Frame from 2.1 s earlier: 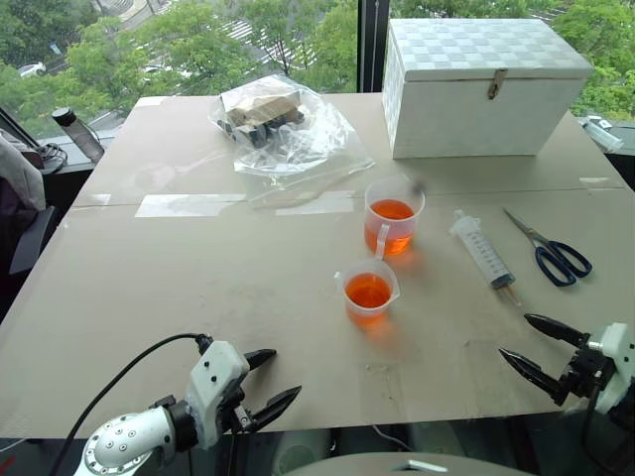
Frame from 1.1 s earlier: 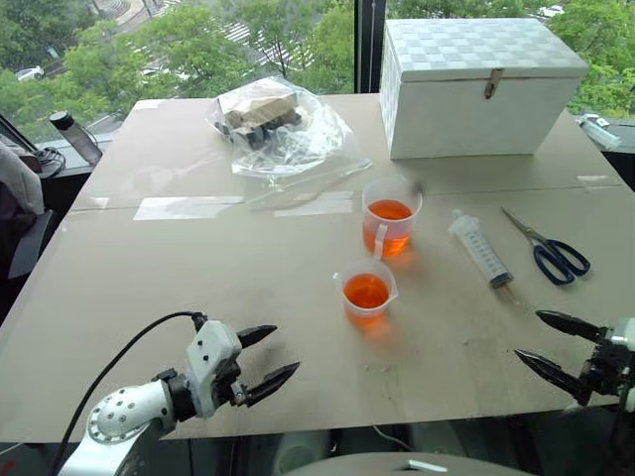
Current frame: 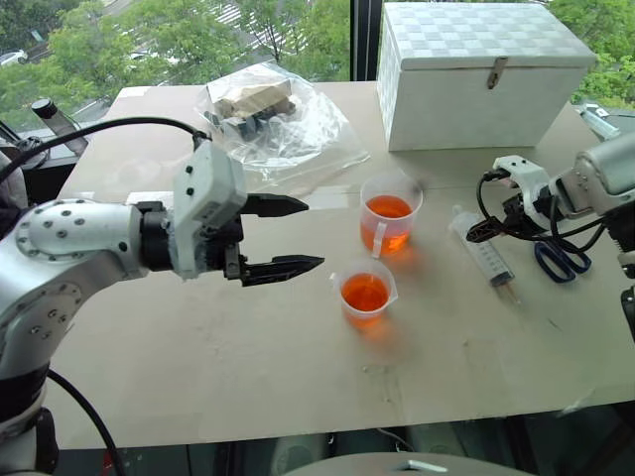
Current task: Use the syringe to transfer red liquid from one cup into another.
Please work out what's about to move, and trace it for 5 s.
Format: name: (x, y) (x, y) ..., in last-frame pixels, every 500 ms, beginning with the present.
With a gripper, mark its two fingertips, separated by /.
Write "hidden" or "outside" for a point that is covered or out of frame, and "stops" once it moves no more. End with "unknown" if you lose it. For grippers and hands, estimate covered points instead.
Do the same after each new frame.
large clear plastic syringe: (484, 252) (475, 248) (477, 222) (459, 132) (401, 120) (384, 139) (381, 141) (383, 141) (388, 139) (387, 144) (383, 152)
left gripper: (310, 207)/(324, 259) (313, 208)/(332, 260) (304, 188)/(327, 237) (282, 105)/(312, 147) (306, 13)/(337, 52) (359, 67)/(380, 107) (383, 75)/(396, 98) (386, 82)/(399, 105) (393, 78)/(403, 91) (392, 84)/(402, 94) (387, 96)/(397, 106)
right gripper: (488, 224)/(466, 238) (473, 224)/(447, 236) (474, 198)/(450, 211) (460, 100)/(433, 117) (412, 84)/(377, 105) (393, 110)/(361, 131) (391, 112)/(358, 133) (391, 112)/(358, 132) (398, 111)/(365, 130) (397, 117)/(365, 135) (392, 126)/(362, 144)

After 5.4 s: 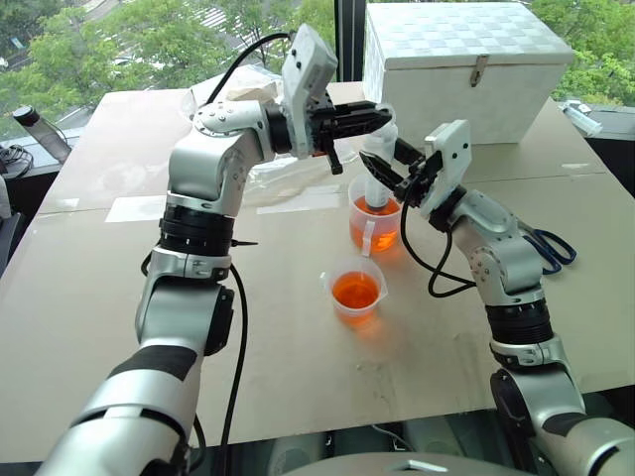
large clear plastic syringe: (379, 159) (381, 156) (383, 152) (380, 151) (367, 164) (379, 150) (390, 123) (400, 130) (405, 149) (390, 178) (372, 195)
left gripper: (383, 106)/(393, 116) (387, 100)/(396, 109) (388, 91)/(398, 100) (392, 79)/(403, 93) (394, 66)/(410, 96) (370, 52)/(388, 81) (337, 72)/(356, 95) (331, 87)/(346, 112) (345, 84)/(351, 113) (357, 93)/(352, 129) (370, 102)/(358, 141)
right gripper: (388, 134)/(359, 152) (389, 133)/(361, 150) (391, 132)/(361, 148) (388, 133)/(359, 150) (375, 148)/(348, 164) (388, 136)/(359, 152) (401, 104)/(367, 120) (409, 114)/(375, 132) (413, 137)/(376, 160) (399, 167)/(362, 192) (379, 182)/(346, 210)

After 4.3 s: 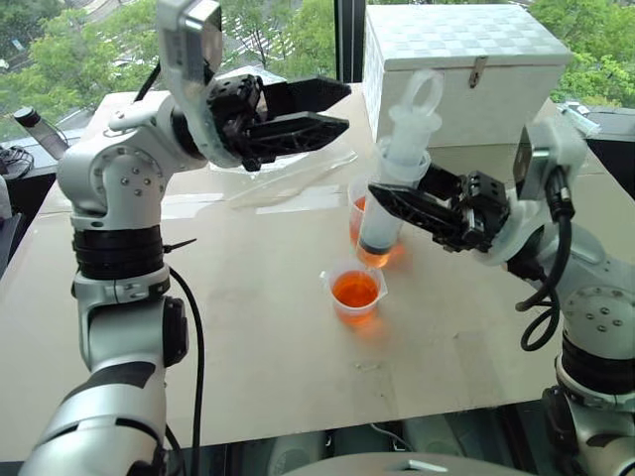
large clear plastic syringe: (398, 172) (379, 188) (368, 203) (367, 212) (367, 215) (366, 218) (365, 222) (364, 226) (370, 218) (388, 193) (421, 180)
left gripper: (351, 89)/(349, 124) (365, 99)/(355, 136) (382, 116)/(369, 156) (397, 139)/(384, 178) (400, 146)/(387, 184) (401, 150)/(392, 178) (399, 158)/(392, 182) (395, 169)/(389, 192) (378, 150)/(373, 177) (339, 90)/(336, 128) (295, 81)/(300, 125)
right gripper: (407, 161)/(368, 185) (387, 176)/(353, 203) (374, 189)/(343, 217) (372, 195)/(342, 224) (372, 197)/(342, 227) (371, 199)/(342, 229) (371, 199)/(341, 229) (370, 199)/(340, 228) (377, 191)/(347, 218) (398, 168)/(365, 193) (429, 156)/(399, 177)

